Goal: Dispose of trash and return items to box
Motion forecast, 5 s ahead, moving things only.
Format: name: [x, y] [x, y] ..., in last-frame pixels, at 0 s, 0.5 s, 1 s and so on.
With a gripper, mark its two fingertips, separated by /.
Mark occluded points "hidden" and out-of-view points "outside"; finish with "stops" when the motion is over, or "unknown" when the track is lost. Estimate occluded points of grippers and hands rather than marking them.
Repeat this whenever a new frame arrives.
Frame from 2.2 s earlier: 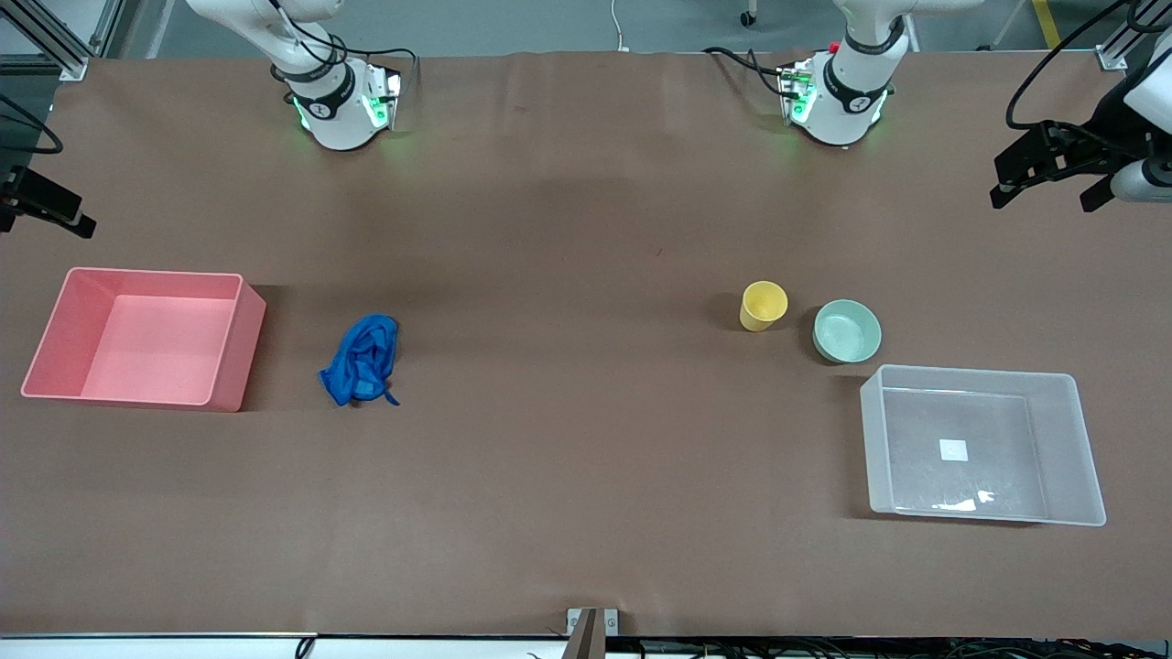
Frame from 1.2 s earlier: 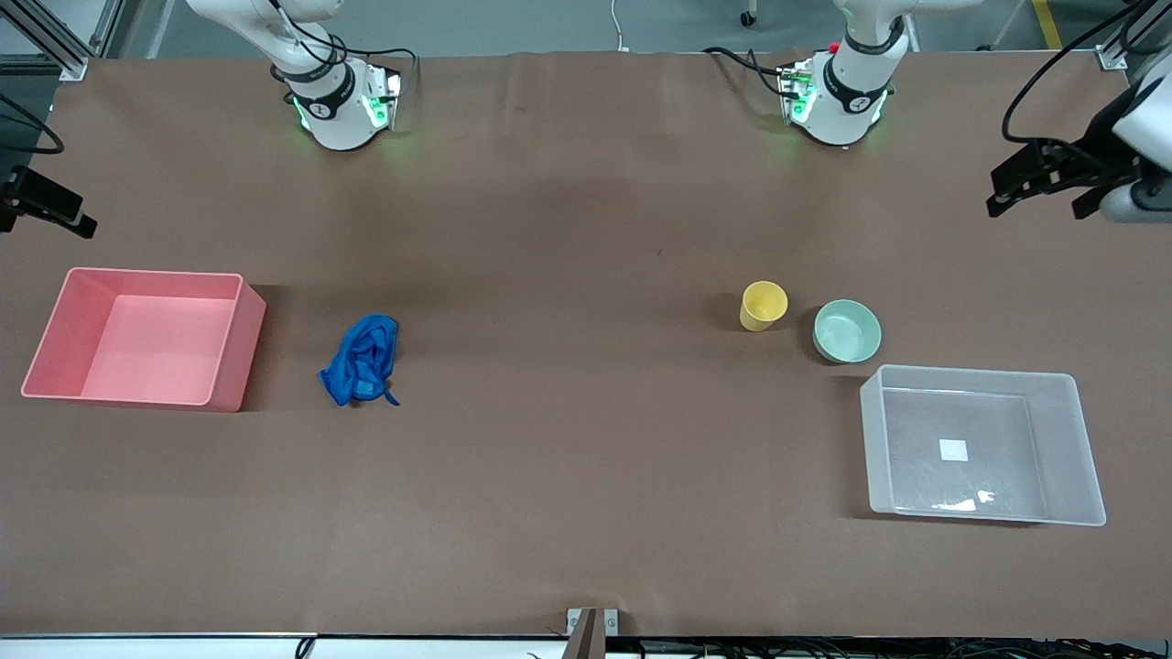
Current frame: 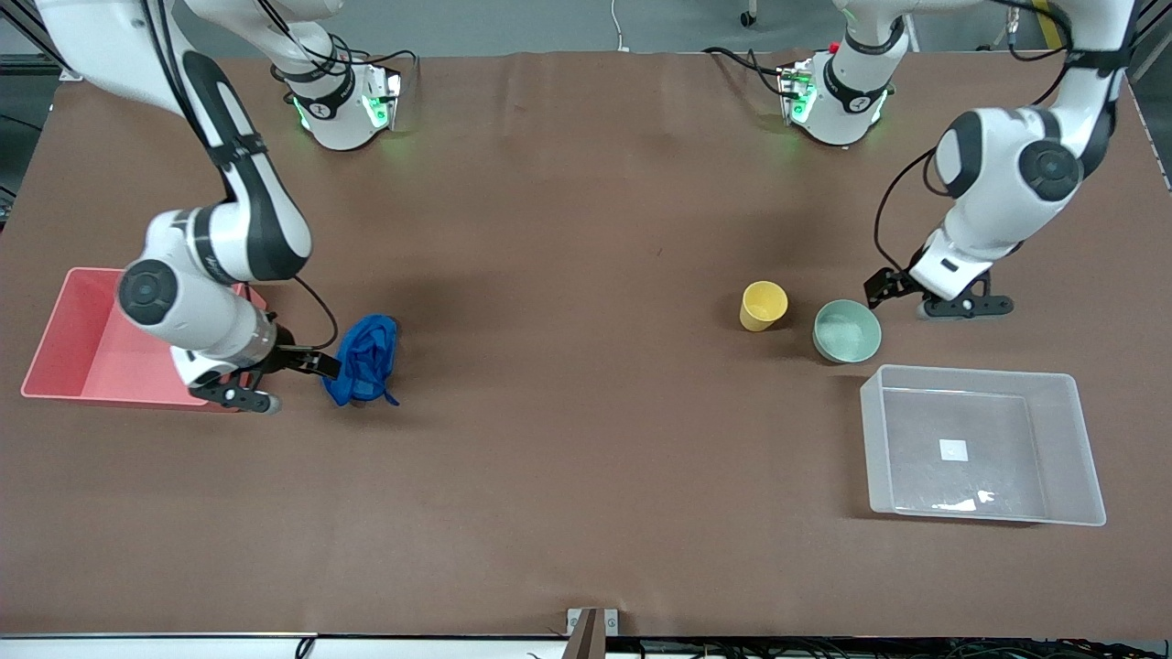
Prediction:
blue cloth: [363, 359] [363, 359] [362, 358] [356, 356] [254, 333] [127, 314] [107, 318] [156, 328] [203, 337] stops
mint green bowl: [846, 331] [846, 331] [846, 330] [851, 323] [898, 335] [954, 405] [977, 444] [968, 451] [959, 458] stops
robot's left gripper: [871, 307]/[921, 305] [846, 331]/[889, 329] [855, 336]/[873, 336] [876, 326]/[879, 326] [928, 319]/[931, 318] [987, 417]/[989, 417] [1009, 440]/[1011, 440] [997, 449]/[999, 449] [985, 459]/[987, 459] [979, 465]/[1009, 464] [1024, 417]/[1086, 421]
robot's right gripper: [285, 365]/[333, 375] [314, 366]/[358, 375] [327, 366]/[364, 373] [337, 367]/[345, 369] [245, 353]/[255, 355] [64, 320]/[76, 319] [92, 346]/[101, 345] [177, 347]/[191, 346] [142, 351]/[189, 346] [50, 313]/[110, 315] [13, 245]/[82, 252]

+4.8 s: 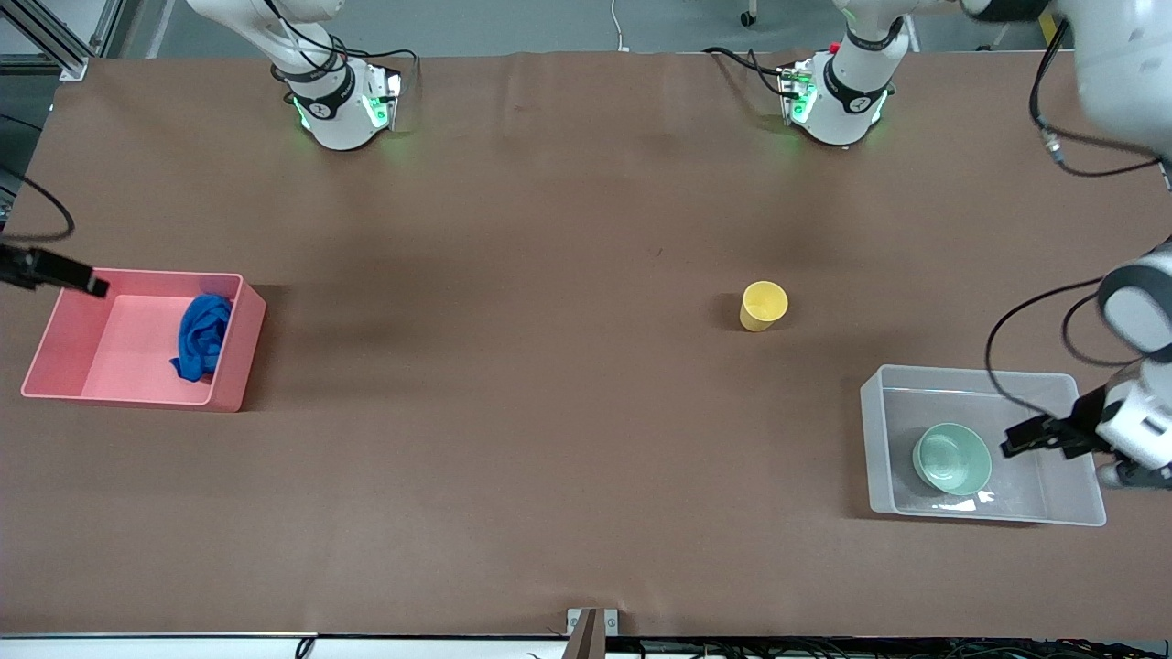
yellow cup: [764, 306] [764, 306] [764, 306] [764, 306] [764, 306] [764, 306] [765, 308] [823, 331] [940, 374] [989, 429] [987, 444]
robot's left gripper: [1006, 453]/[1060, 454] [1022, 314]/[1094, 318] [963, 222]/[1038, 227] [850, 265]/[911, 272] [776, 291]/[826, 297] [757, 307]/[796, 312] [768, 313]/[775, 314] [822, 326]/[823, 326] [958, 383]/[961, 384] [1010, 440]/[1012, 440] [1000, 449]/[1002, 449]
robot's right gripper: [37, 286]/[102, 293] [5, 231]/[77, 237] outside/[73, 241] outside/[69, 242] outside/[76, 248] stops

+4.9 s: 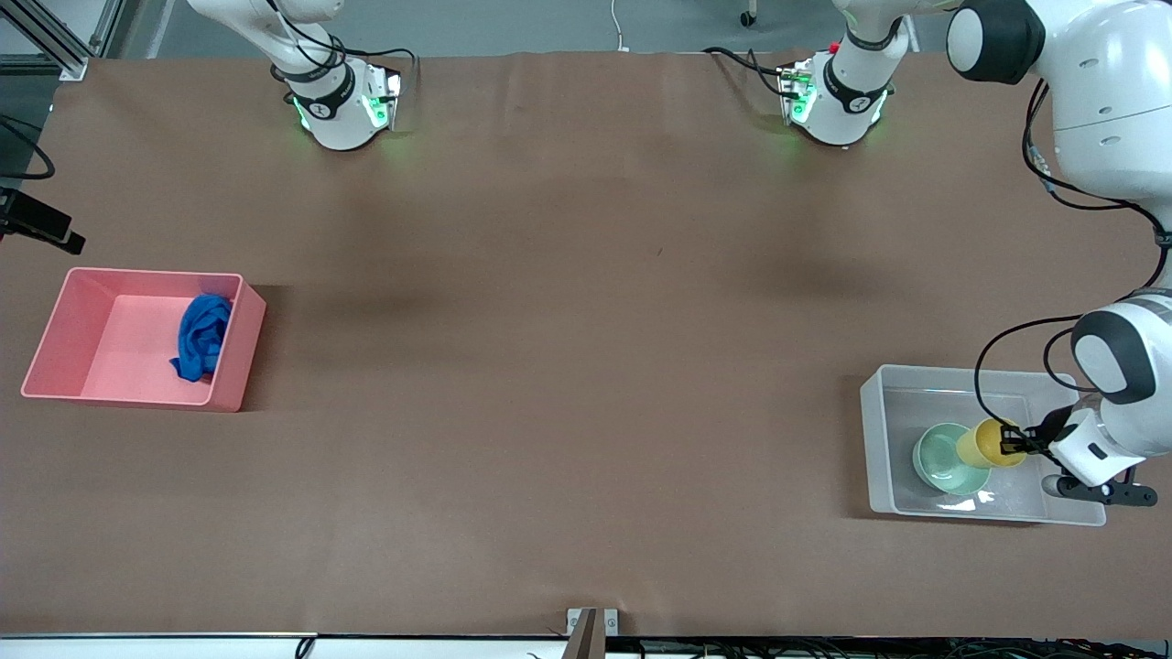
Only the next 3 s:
robot's left gripper: [1005, 450]/[1007, 450] [986, 449]/[991, 450] [990, 457]/[1027, 461] [1051, 419]/[1122, 429] [1059, 267]/[1145, 274] [1055, 189]/[1144, 193] [1044, 217]/[1130, 221]

